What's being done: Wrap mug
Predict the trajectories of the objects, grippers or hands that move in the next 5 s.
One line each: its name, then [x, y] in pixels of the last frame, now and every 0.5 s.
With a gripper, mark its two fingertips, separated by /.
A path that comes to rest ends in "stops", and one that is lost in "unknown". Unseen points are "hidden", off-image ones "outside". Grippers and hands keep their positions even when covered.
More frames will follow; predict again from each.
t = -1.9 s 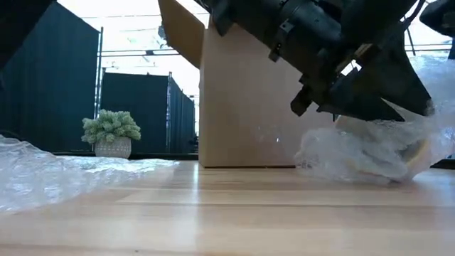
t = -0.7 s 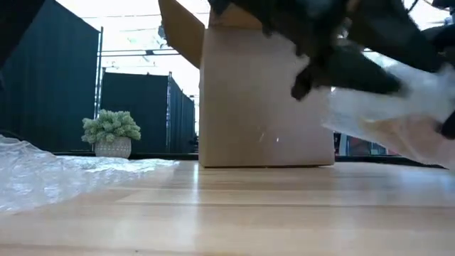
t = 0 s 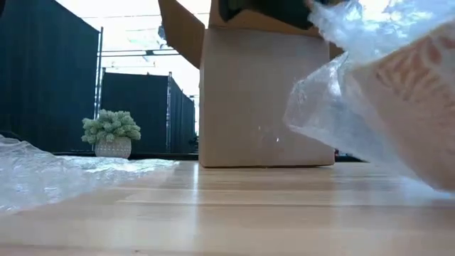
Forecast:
white mug with orange floral pattern: [416, 108] [418, 112] [412, 108] [407, 94] [414, 70] [423, 91] [413, 103] [381, 112] [350, 121] [352, 115] [357, 116]
bubble wrap sheet: [387, 92] [387, 98] [386, 96] [381, 91] [379, 87] [391, 97] [392, 99] [382, 101] [371, 103] [371, 103] [377, 107]
left gripper: [348, 18]/[370, 0] [387, 44]/[423, 14] [356, 20]/[378, 6] [313, 4]/[324, 2] [248, 26]/[257, 17] [248, 37]/[258, 22] [275, 30]/[290, 12] [266, 39]/[280, 23] [257, 49]/[269, 34] [307, 71]/[317, 60] [328, 77]/[341, 67]
right gripper: outside outside outside outside outside outside outside outside [385, 74]/[355, 91] [383, 33]/[351, 63] [427, 57]/[412, 68]

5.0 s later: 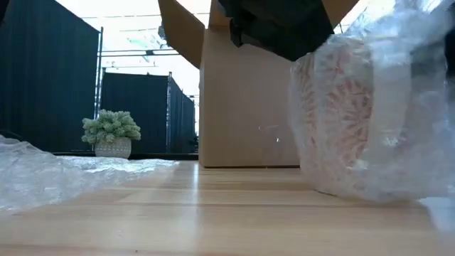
right gripper: [427, 57]/[412, 68] [431, 47]/[417, 55] [435, 36]/[421, 42] [435, 32]/[421, 38] outside [441, 43]/[427, 39] [432, 48]/[418, 45] [428, 45]/[414, 43] [429, 66]/[415, 63] [427, 61]/[413, 58] [428, 24]/[414, 22]

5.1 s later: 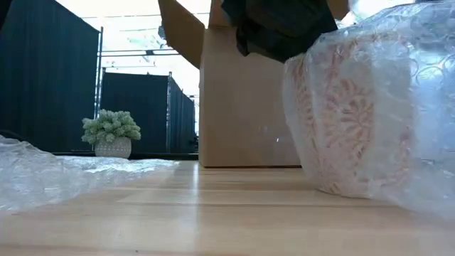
white mug with orange floral pattern: [355, 114] [370, 117] [387, 110] [392, 108] [390, 108] [379, 111] [366, 114] [348, 114] [337, 104] [350, 101] [370, 100]
bubble wrap sheet: [374, 110] [375, 114] [387, 108] [390, 107] [389, 107] [384, 108] [379, 108] [370, 107] [349, 110] [348, 114] [366, 100]
left gripper: [332, 82]/[344, 73] [328, 85]/[345, 73] [373, 37]/[398, 13] [384, 46]/[411, 23] [385, 47]/[411, 25] [371, 35]/[392, 15] [350, 33]/[366, 16] [302, 69]/[313, 58] [286, 69]/[298, 60] [302, 63]/[315, 53] [341, 39]/[359, 21]
right gripper: [430, 21]/[416, 20] [398, 36]/[384, 32] [427, 36]/[412, 30] [443, 40]/[432, 27] [450, 43]/[441, 27] [445, 45]/[433, 34] [434, 43]/[420, 37] [401, 28]/[387, 24] [389, 53]/[372, 50] [409, 55]/[391, 50] [444, 75]/[430, 64]

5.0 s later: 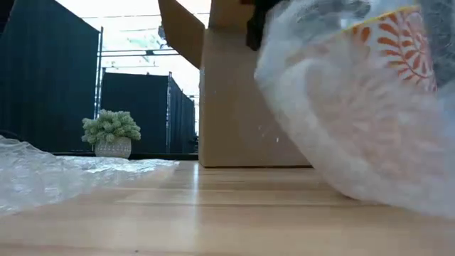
white mug with orange floral pattern: [370, 100] [390, 116] [402, 114] [400, 110] [405, 107] [410, 108] [410, 111] [409, 112] [409, 112] [413, 115] [419, 110]
bubble wrap sheet: [366, 100] [384, 101] [392, 105] [390, 110] [388, 110] [386, 111] [384, 113] [383, 114] [382, 114] [381, 117] [383, 108]
left gripper: [341, 39]/[359, 21] [294, 30]/[307, 6] [318, 88]/[340, 72] [339, 92]/[361, 75] [353, 52]/[377, 30] [384, 59]/[409, 38] [390, 65]/[413, 49] [392, 66]/[413, 52] [395, 68]/[414, 54] [393, 62]/[413, 48] [317, 44]/[332, 31]
right gripper: [444, 75]/[430, 64] [441, 32]/[423, 25] outside [419, 32]/[405, 28] [422, 35]/[406, 30] [426, 34]/[410, 30] [429, 31]/[413, 26] outside outside [419, 46]/[402, 44] [425, 41]/[407, 34]

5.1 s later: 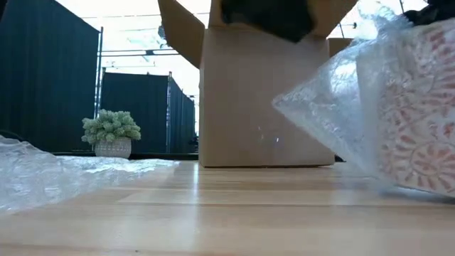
white mug with orange floral pattern: [421, 109] [422, 109] [423, 111] [423, 115] [423, 116] [423, 116] [424, 116] [424, 115] [427, 112] [430, 109] [436, 62]
bubble wrap sheet: [384, 105] [383, 106] [382, 109] [381, 114] [380, 115] [381, 115] [384, 113] [383, 112] [386, 106] [389, 100] [405, 53]
left gripper: [299, 40]/[311, 27] [346, 60]/[364, 47] [404, 52]/[427, 29] [411, 56]/[429, 39] [412, 57]/[429, 41] [413, 57]/[430, 41] [414, 57]/[431, 41] [413, 56]/[430, 41] [407, 50]/[423, 37] [401, 43]/[416, 32] outside
right gripper: [427, 39]/[409, 32] [431, 38]/[414, 31] [439, 30]/[424, 25] [435, 17]/[420, 11] [411, 11]/[398, 6] [415, 13]/[398, 9] [427, 43]/[411, 40] [429, 43]/[413, 40] [432, 40]/[416, 36] [435, 36]/[419, 32] outside

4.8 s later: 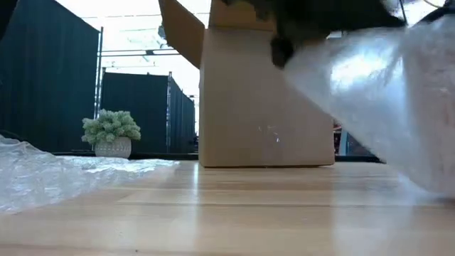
white mug with orange floral pattern: [432, 107] [437, 39] hidden hidden hidden hidden hidden hidden hidden hidden hidden
bubble wrap sheet: [391, 96] [412, 32] hidden hidden hidden hidden hidden hidden hidden hidden hidden
left gripper: [398, 39]/[412, 30] outside outside outside outside outside outside outside outside [27, 69]/[64, 74] [34, 146]/[52, 146]
right gripper: [437, 34]/[421, 30] outside outside outside outside outside [281, 75]/[291, 78] outside outside outside outside

